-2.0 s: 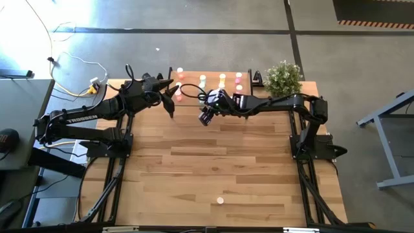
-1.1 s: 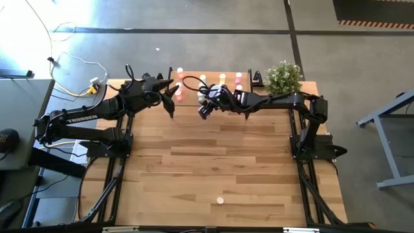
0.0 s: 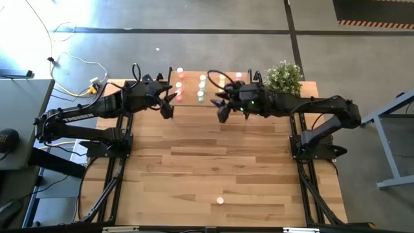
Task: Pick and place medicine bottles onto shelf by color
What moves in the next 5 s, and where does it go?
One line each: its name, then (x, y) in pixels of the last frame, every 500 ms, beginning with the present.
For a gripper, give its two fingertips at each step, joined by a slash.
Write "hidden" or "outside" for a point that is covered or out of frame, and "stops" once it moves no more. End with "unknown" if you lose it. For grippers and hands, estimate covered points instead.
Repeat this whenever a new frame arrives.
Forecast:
robot's left gripper: (174, 87)/(178, 93) (175, 101)/(178, 107) (177, 111)/(179, 117) (178, 116)/(180, 122) (178, 118)/(180, 124) (178, 118)/(180, 124) (178, 116)/(180, 122) (178, 116)/(180, 122) (177, 109)/(179, 116) stops
robot's right gripper: (211, 96)/(215, 91) (216, 146)/(218, 139) (220, 179)/(220, 171) (222, 198)/(220, 188) (221, 205)/(217, 195) (221, 205)/(217, 196) (220, 205)/(217, 197) (220, 203)/(218, 198) (212, 191)/(211, 186) (209, 149)/(210, 143) (225, 89)/(228, 85)

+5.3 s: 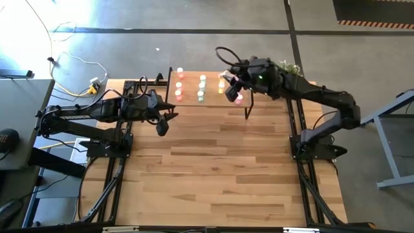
white-capped orange bottle: (223, 76) (221, 93) hidden hidden hidden hidden hidden (222, 98) stops
robot's left gripper: (176, 107)/(179, 114) (176, 106)/(179, 113) (176, 106)/(179, 113) (176, 106)/(179, 113) (176, 106)/(179, 113) (176, 107)/(179, 113) (176, 112)/(178, 119) (172, 127)/(173, 134) (168, 130)/(168, 137) stops
robot's right gripper: (225, 75)/(228, 71) (220, 97)/(222, 93) (219, 100)/(221, 96) (219, 99)/(221, 95) (219, 100)/(222, 94) (218, 98)/(222, 92) (218, 93)/(222, 87) (219, 89)/(223, 82) (250, 78)/(255, 71) (265, 106)/(268, 100) (262, 129)/(263, 123)

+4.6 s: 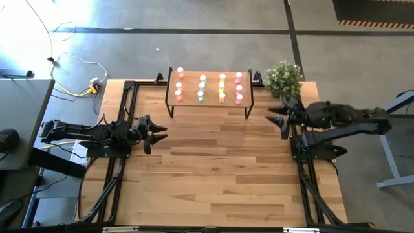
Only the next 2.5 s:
robot's right gripper: (265, 113)/(268, 107) (261, 132)/(262, 126) (260, 135)/(261, 130) stops

